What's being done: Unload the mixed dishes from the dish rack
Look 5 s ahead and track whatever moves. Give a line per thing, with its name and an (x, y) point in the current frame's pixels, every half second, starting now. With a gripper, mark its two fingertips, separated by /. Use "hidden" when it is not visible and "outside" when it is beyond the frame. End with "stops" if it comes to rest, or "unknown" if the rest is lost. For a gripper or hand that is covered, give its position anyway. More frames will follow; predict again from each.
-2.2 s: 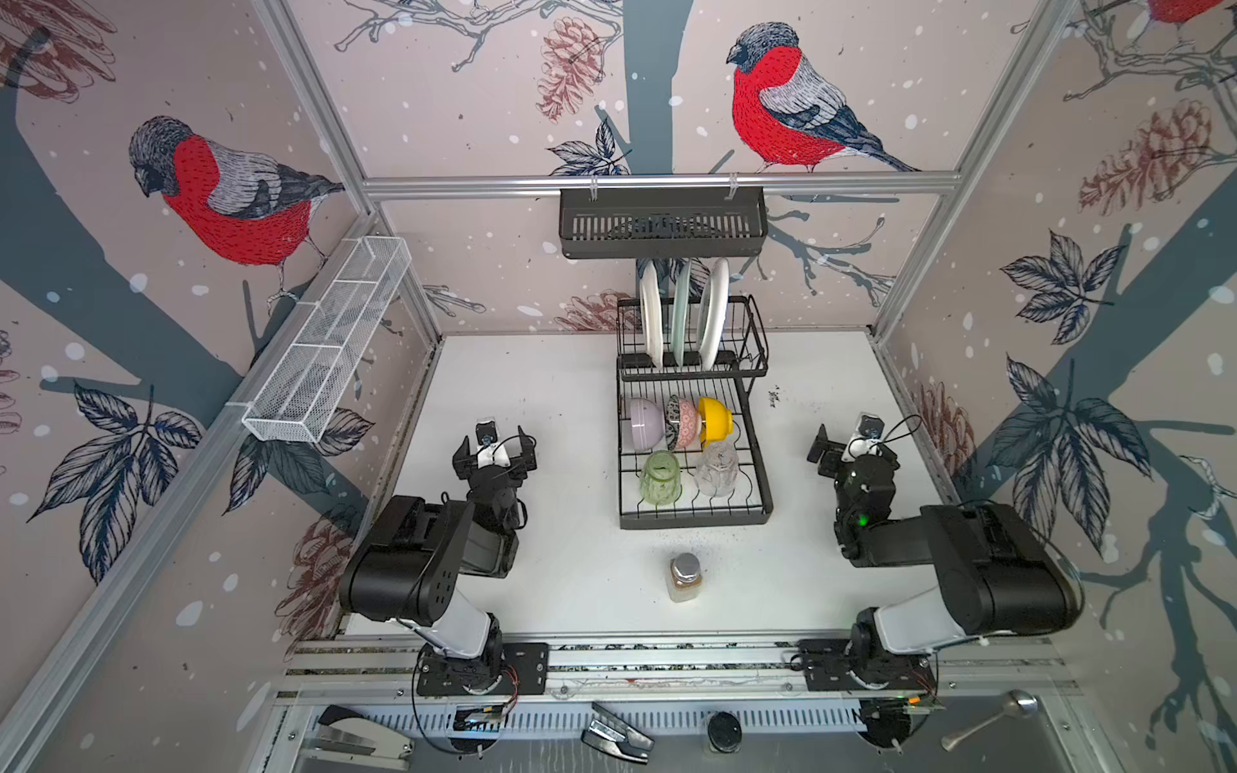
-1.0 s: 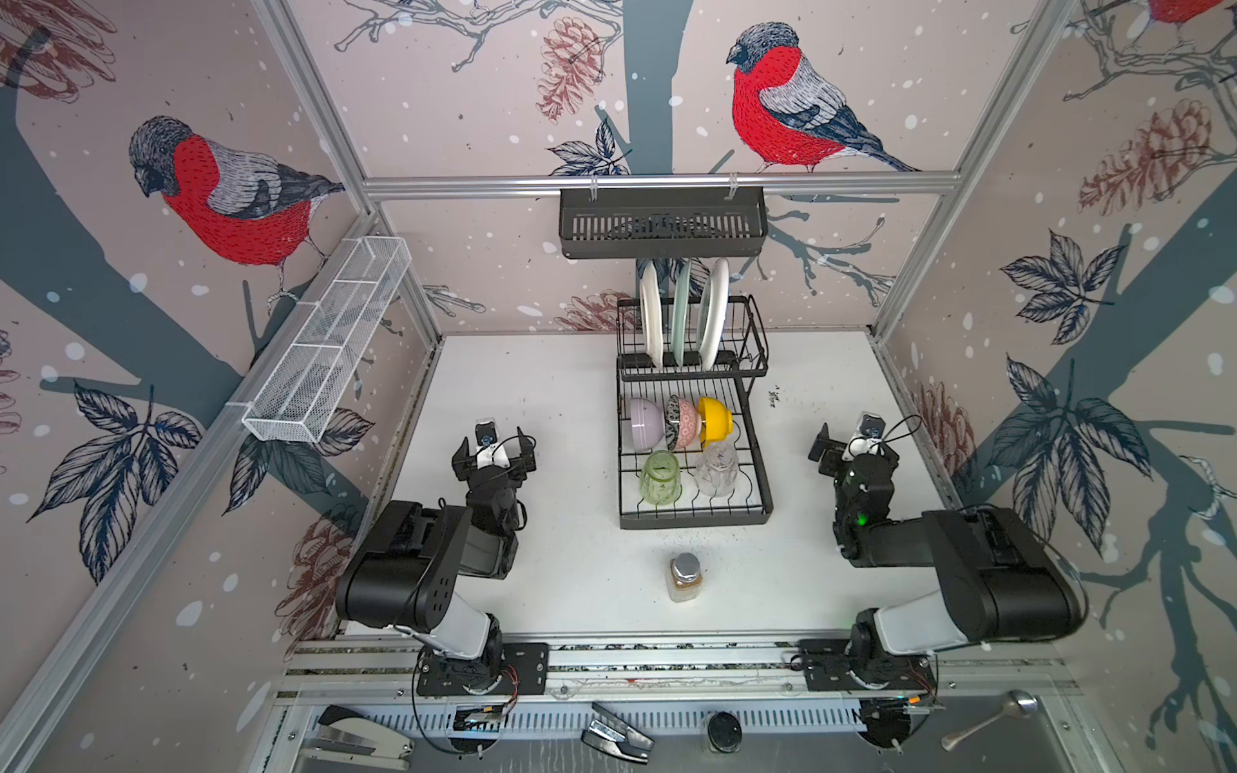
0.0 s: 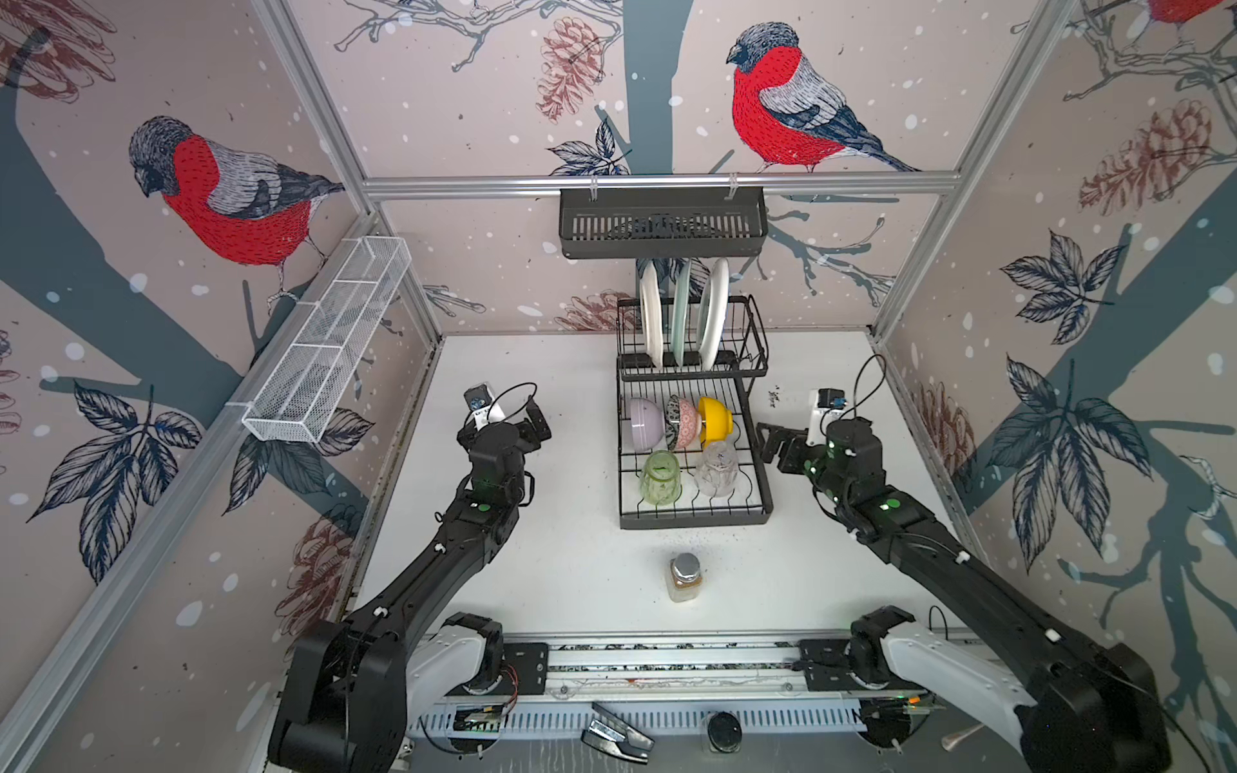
clear glass cup: (717, 470) (717, 470) (717, 470) (717, 470) (717, 470) (719, 469) (721, 464) (720, 453) (716, 438) (708, 425) (703, 422)
robot's left gripper: (481, 415)/(530, 399) (499, 419)/(546, 405) (502, 423)/(549, 408) (502, 426)/(549, 411) (504, 428)/(549, 412) (504, 427)/(549, 411) (506, 425)/(552, 410) (519, 421)/(563, 409) (592, 416)/(630, 420) (637, 416)/(661, 424) (664, 416)/(679, 421)
robot's right gripper: (759, 424)/(800, 429) (713, 443)/(751, 444) (698, 448)/(739, 449) (691, 453)/(729, 454) (693, 457)/(725, 457) (695, 456)/(728, 457) (707, 452)/(737, 455) (711, 439)/(740, 444) (722, 418)/(744, 427) (719, 407)/(736, 414) (716, 403)/(730, 408)

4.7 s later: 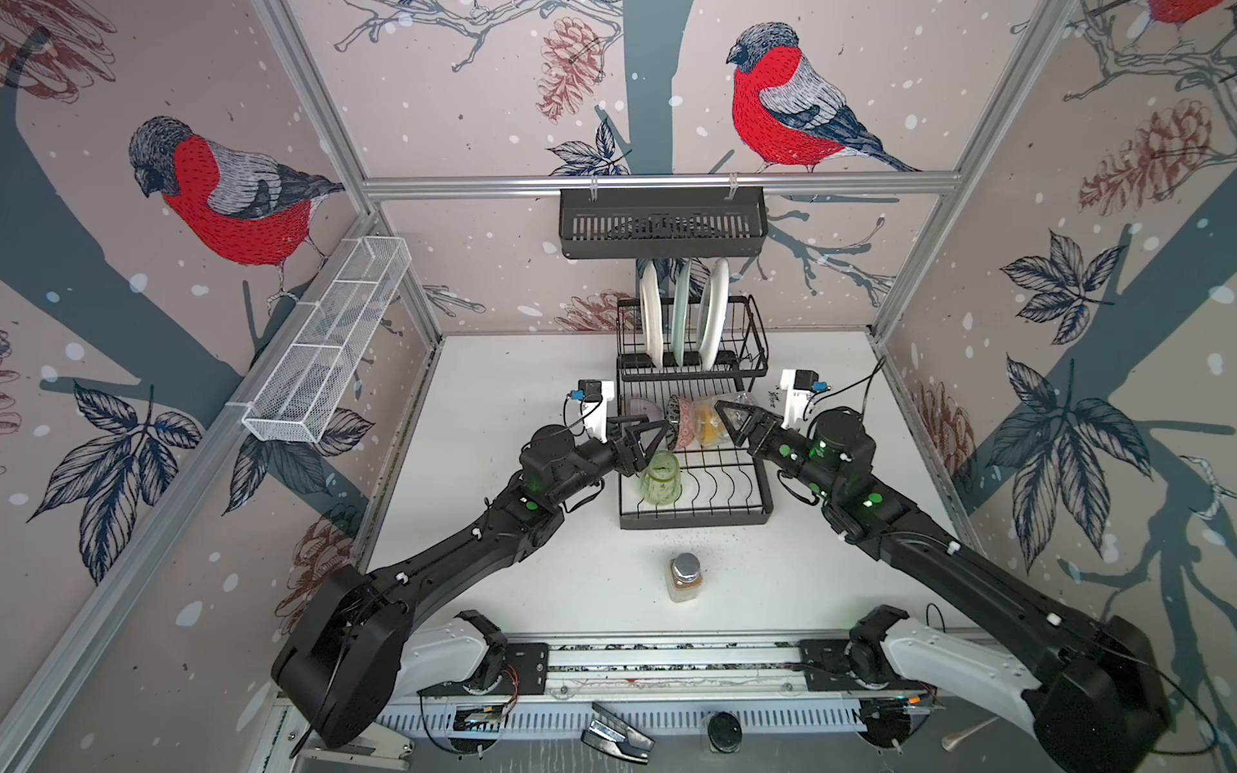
clear glass cup: (705, 423) (702, 421) (700, 420) (700, 413) (692, 413) (690, 414) (683, 418) (678, 421) hidden hidden hidden
robot's left gripper: (648, 418)/(667, 424) (673, 414)/(685, 419) (692, 412)/(698, 415) (696, 409)/(698, 410) (697, 412)/(701, 415) (701, 413)/(703, 415) (698, 419)/(700, 421) (654, 422)/(657, 422) (583, 399)/(586, 398) (537, 396)/(540, 395) (524, 404)/(527, 403)
robot's right gripper: (718, 405)/(735, 410) (715, 403)/(728, 409) (712, 405)/(722, 411) (715, 395)/(722, 401) (709, 398)/(716, 405) (707, 397)/(712, 403) (709, 406)/(722, 414) (726, 405)/(751, 408) (734, 415)/(770, 416) (738, 427)/(778, 427) (727, 437)/(766, 432)

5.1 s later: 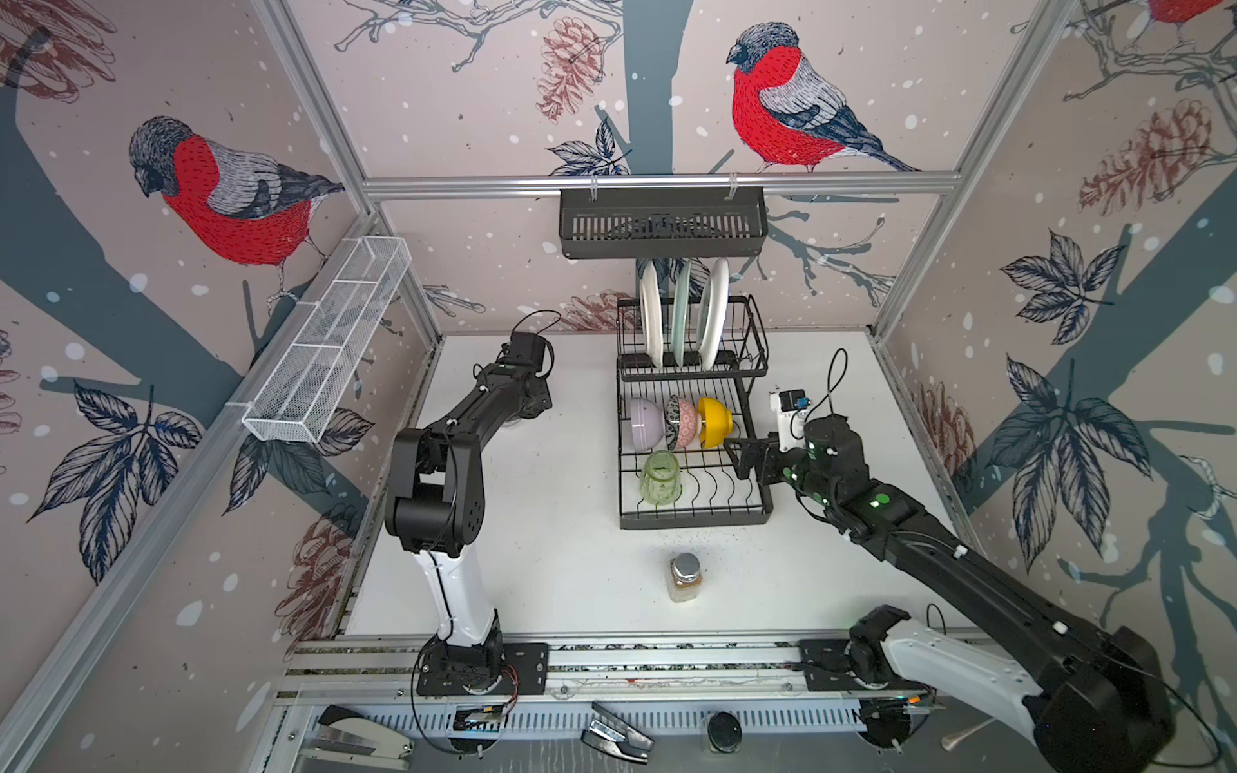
green glass cup: (661, 477) (661, 477) (661, 477) (661, 477) (661, 477) (661, 477) (661, 477) (661, 477) (663, 476) (667, 469) (684, 456)
robot's left gripper: (523, 405)/(526, 404) (514, 400)/(530, 397) (501, 389)/(544, 379) (524, 410)/(569, 400) (526, 428)/(572, 417) (537, 428)/(581, 419) (541, 429)/(584, 421) (545, 429)/(588, 421) (553, 431)/(595, 423) (570, 434)/(611, 428) (599, 433)/(636, 430)
robot's right gripper: (725, 439)/(764, 435) (722, 442)/(760, 436) (709, 450)/(743, 442) (670, 465)/(705, 456) (636, 473)/(675, 463) (638, 473)/(673, 467) (637, 468)/(673, 462) (640, 464)/(670, 460) (648, 463)/(678, 461) (655, 456)/(682, 455) (684, 439)/(708, 441)

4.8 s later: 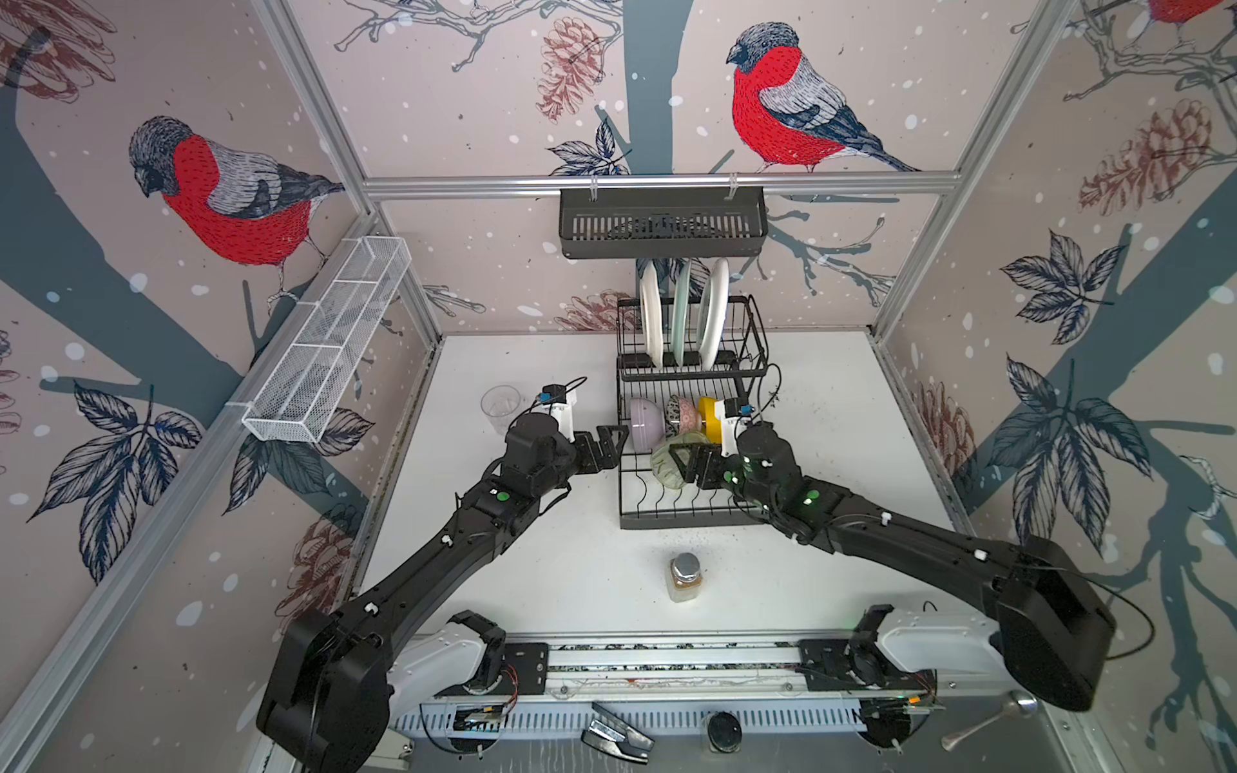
green glass cup: (677, 460) (700, 448) (710, 442) (715, 437) (714, 431) (713, 429) (711, 429) (710, 432) (686, 423) (634, 406) (579, 399)
robot's left gripper: (589, 434)/(627, 430) (620, 431)/(654, 429) (642, 431)/(671, 431) (670, 436)/(694, 436) (689, 432)/(706, 432) (706, 427)/(716, 426) (713, 427)/(716, 426) (717, 428)/(719, 428) (702, 423)/(704, 423) (646, 402)/(648, 402) (595, 396)/(598, 396)
robot's right gripper: (671, 445)/(696, 446) (707, 432)/(728, 436) (721, 423)/(740, 429) (723, 419)/(738, 426) (724, 414)/(736, 421) (721, 412)/(731, 420) (723, 413)/(730, 423) (726, 416)/(734, 426) (732, 421)/(749, 430) (761, 431)/(789, 441) (765, 435)/(797, 444)

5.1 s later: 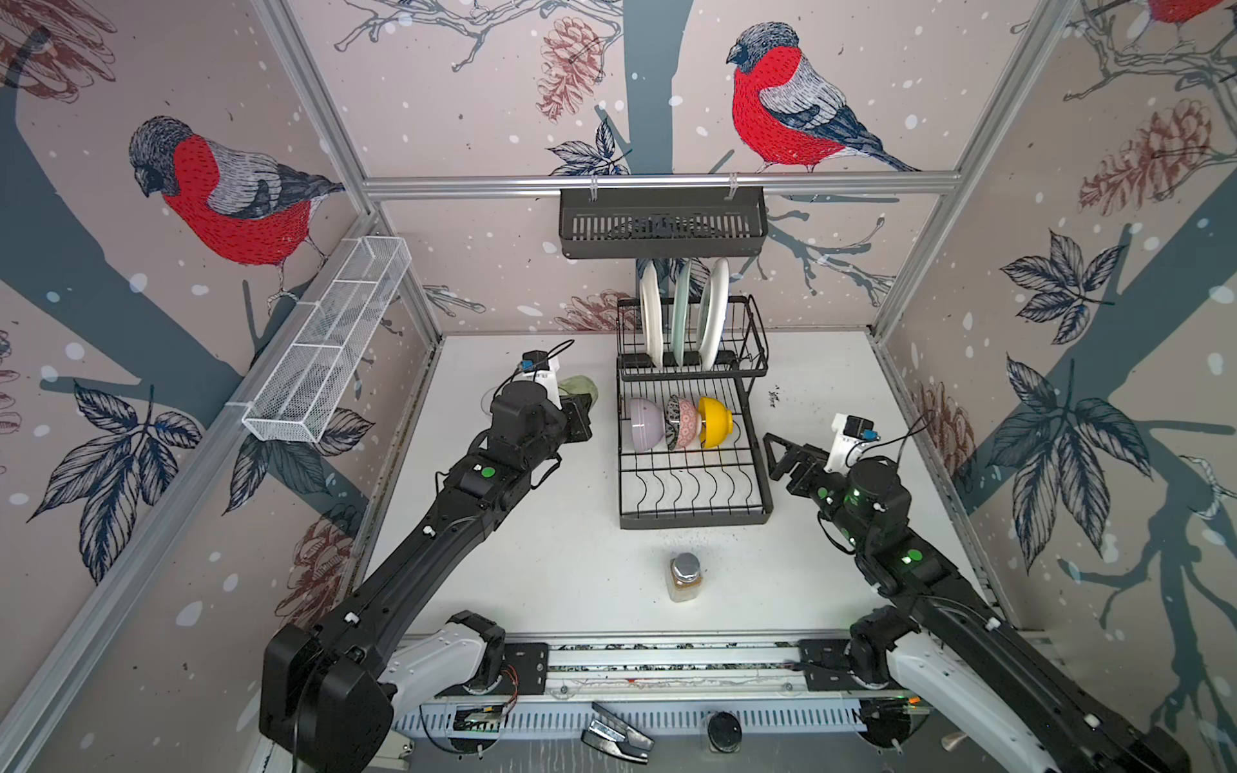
robot's left gripper: (588, 398)/(591, 397) (564, 409)/(567, 408) (572, 399)/(575, 399) (577, 398)/(580, 397) (556, 389)/(598, 385) (545, 384)/(589, 378) (548, 426)/(592, 416) (561, 436)/(603, 432) stops
robot's right gripper: (766, 436)/(800, 446) (782, 443)/(818, 454) (776, 450)/(812, 461) (774, 452)/(811, 462) (767, 455)/(804, 463) (753, 454)/(788, 458) (714, 448)/(741, 445) (711, 442)/(740, 439) (705, 433)/(733, 429) stops

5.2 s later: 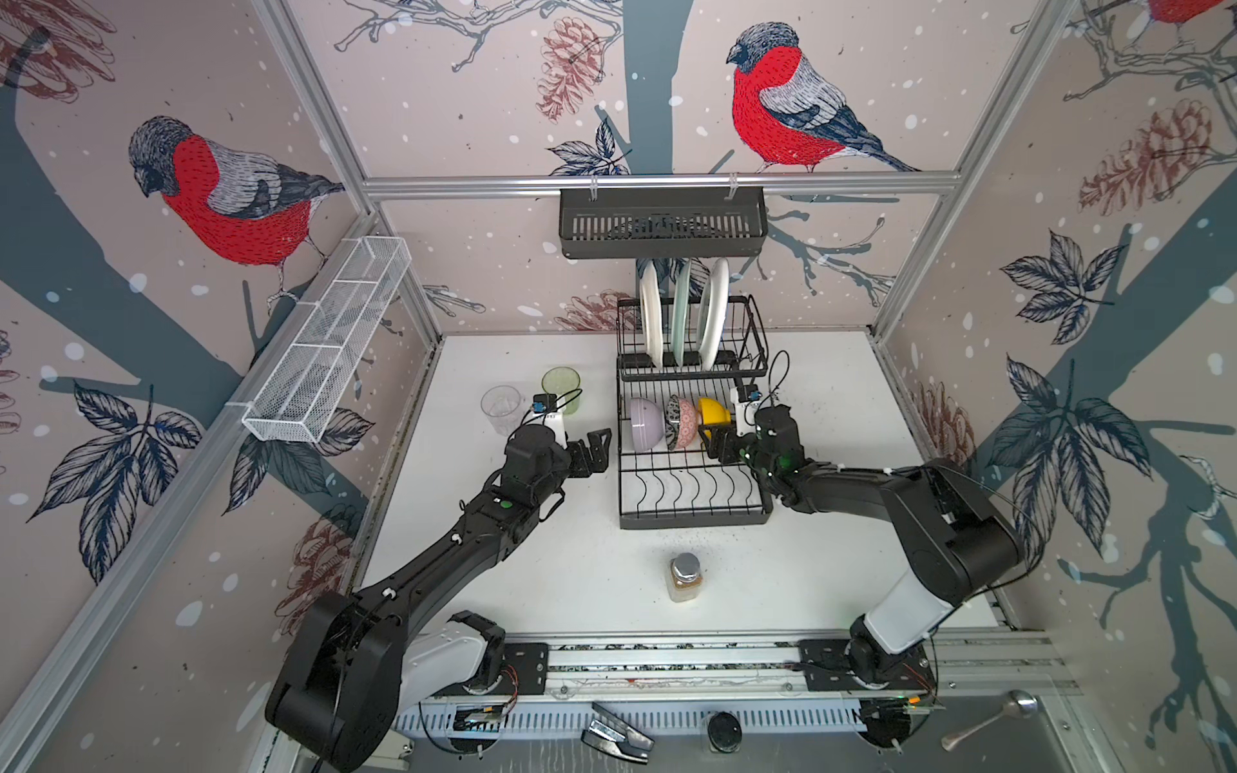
yellow bowl: (713, 421) (714, 422) (718, 424) (721, 428) (720, 433) (716, 435) (709, 435) (699, 438) (690, 441) (686, 445) (682, 448)
robot's left gripper: (568, 435)/(610, 433) (569, 436)/(610, 434) (571, 437)/(612, 436) (571, 438)/(613, 436) (575, 439)/(616, 438) (588, 440)/(627, 440) (619, 436)/(655, 438) (641, 441)/(673, 440) (657, 438)/(675, 437) (664, 439)/(674, 438) (669, 444)/(671, 444)
robot's right gripper: (700, 426)/(725, 423) (703, 424)/(726, 421) (703, 425)/(728, 422) (708, 428)/(735, 426) (710, 433)/(735, 432) (708, 440)/(730, 439) (710, 440)/(728, 438) (702, 445)/(716, 441) (698, 447)/(712, 441) (694, 453)/(706, 445) (691, 454)/(702, 446)

